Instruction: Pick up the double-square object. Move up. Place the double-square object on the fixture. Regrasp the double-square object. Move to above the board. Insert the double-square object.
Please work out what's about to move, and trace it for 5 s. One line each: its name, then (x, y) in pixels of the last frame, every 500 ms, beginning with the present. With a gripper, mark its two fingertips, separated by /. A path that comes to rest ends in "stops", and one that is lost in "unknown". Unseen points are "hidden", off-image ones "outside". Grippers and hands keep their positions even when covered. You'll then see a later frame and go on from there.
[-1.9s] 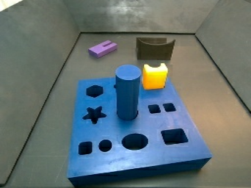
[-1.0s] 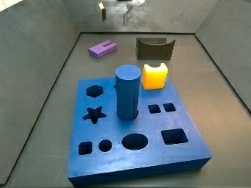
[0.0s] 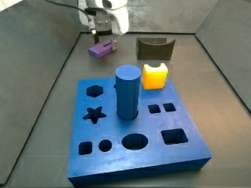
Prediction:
purple double-square block: (103, 49) (101, 49) (101, 48) (100, 49) (99, 41) (98, 31) (97, 19) (96, 5) hidden hidden hidden
gripper: (114, 50)/(99, 45) (111, 51)/(102, 48) (110, 50)/(103, 48) (108, 50)/(101, 48) (108, 43)/(101, 41) (107, 33)/(100, 31) (107, 22)/(99, 20) (106, 5)/(97, 4) outside outside outside

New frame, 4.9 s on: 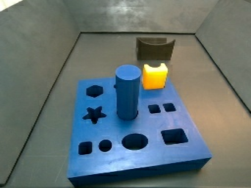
purple double-square block: hidden hidden (146, 0) (149, 9) (153, 18) (156, 27) (155, 41) (155, 44) stops
gripper: outside outside (152, 1)/(140, 1) (160, 2)/(149, 2) (161, 15)/(150, 15) (160, 35)/(150, 34) (165, 45)/(144, 44) (169, 32)/(146, 31) (172, 16)/(147, 16) (177, 2)/outside (180, 2)/outside

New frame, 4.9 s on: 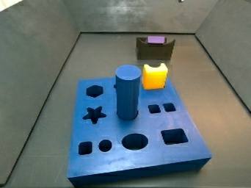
purple double-square block: (155, 44) (155, 44) (155, 44) (155, 44) (155, 44) (155, 44) (155, 44) (155, 44) (155, 44) (154, 38) (152, 23)
gripper: (180, 2)/outside (178, 2)/outside (177, 0)/outside outside outside (172, 2)/(145, 0) (168, 20)/(143, 20) (166, 34)/(143, 35) (166, 41)/(143, 42) (159, 40)/(149, 41) (157, 27)/(145, 29)

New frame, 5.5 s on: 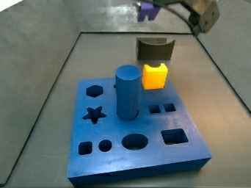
purple double-square block: (149, 8) hidden hidden hidden hidden hidden hidden (135, 1) (140, 4) (154, 11) (162, 27)
gripper: (155, 9)/(142, 11) outside outside outside outside outside outside outside outside outside (172, 22)/(147, 21)

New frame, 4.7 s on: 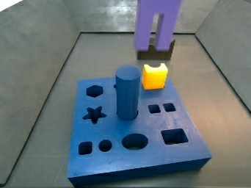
purple double-square block: (158, 17) (165, 34) (168, 36) (172, 27) (174, 25) (176, 30) (183, 37) (202, 36) (194, 55) (184, 68) (177, 79)
gripper: outside (176, 30)/(151, 29) (178, 29)/(154, 29) (185, 13)/(159, 10) (186, 18)/(161, 16) (186, 25)/(161, 23) (190, 34)/(167, 32) (215, 29)/(191, 30) (202, 48)/(182, 49) (191, 60)/(171, 61) (185, 75)/(165, 76)

